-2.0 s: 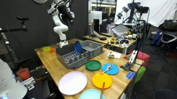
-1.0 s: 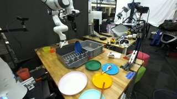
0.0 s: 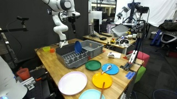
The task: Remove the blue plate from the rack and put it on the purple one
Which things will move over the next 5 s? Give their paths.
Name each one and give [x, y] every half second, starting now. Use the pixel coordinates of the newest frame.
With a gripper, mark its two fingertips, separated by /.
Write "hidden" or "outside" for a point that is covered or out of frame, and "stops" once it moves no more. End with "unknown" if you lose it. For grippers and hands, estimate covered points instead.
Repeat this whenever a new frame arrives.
dark blue plate: [78, 48] [78, 48] [78, 48] [78, 48] [78, 48] [78, 48] [78, 48] [78, 47] [78, 46] [81, 43] [86, 43]
gripper: [75, 33]/[74, 31] [76, 36]/[77, 33] [76, 37]/[78, 33] [76, 38]/[79, 34] [77, 43]/[81, 40] [78, 43]/[83, 40] [78, 44]/[81, 42] [78, 44]/[79, 43] [78, 42]/[79, 42] [80, 38]/[81, 37] [85, 37]/[86, 36]

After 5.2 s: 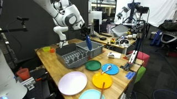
dark blue plate: [89, 43] [90, 44] [84, 47] [80, 54] [76, 61] [74, 66] [74, 67] [73, 71] [72, 77] [72, 79] [72, 80]
gripper: [88, 38]/[89, 37] [94, 37]/[95, 36] [86, 42]/[87, 41] [82, 52]/[84, 52] [78, 59]/[80, 59] [76, 63]/[77, 63] [76, 63]/[77, 63] [75, 67]/[77, 68] [74, 73]/[75, 73] [74, 73]/[75, 74] [74, 72]/[77, 73]

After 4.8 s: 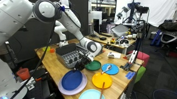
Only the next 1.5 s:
gripper: [74, 72]/[76, 73] [75, 68]/[81, 70] [76, 62]/[83, 63] [72, 60]/[80, 59]

